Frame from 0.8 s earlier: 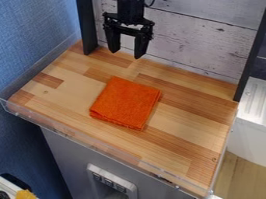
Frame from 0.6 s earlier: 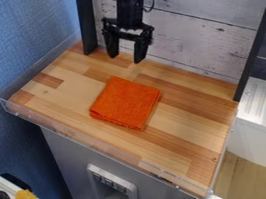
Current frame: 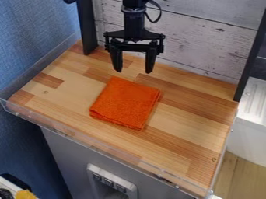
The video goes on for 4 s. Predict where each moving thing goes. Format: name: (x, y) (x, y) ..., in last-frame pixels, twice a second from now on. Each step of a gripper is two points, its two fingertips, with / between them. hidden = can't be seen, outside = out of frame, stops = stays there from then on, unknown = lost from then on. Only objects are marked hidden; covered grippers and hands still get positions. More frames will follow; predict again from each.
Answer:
black robot gripper: (119, 72)/(148, 73) (121, 83)/(150, 81) (128, 93)/(145, 91) (134, 102)/(141, 101) (129, 100)/(142, 100) (126, 95)/(144, 95) (130, 92)/(137, 92) (129, 99)/(134, 99) (127, 105)/(132, 105)

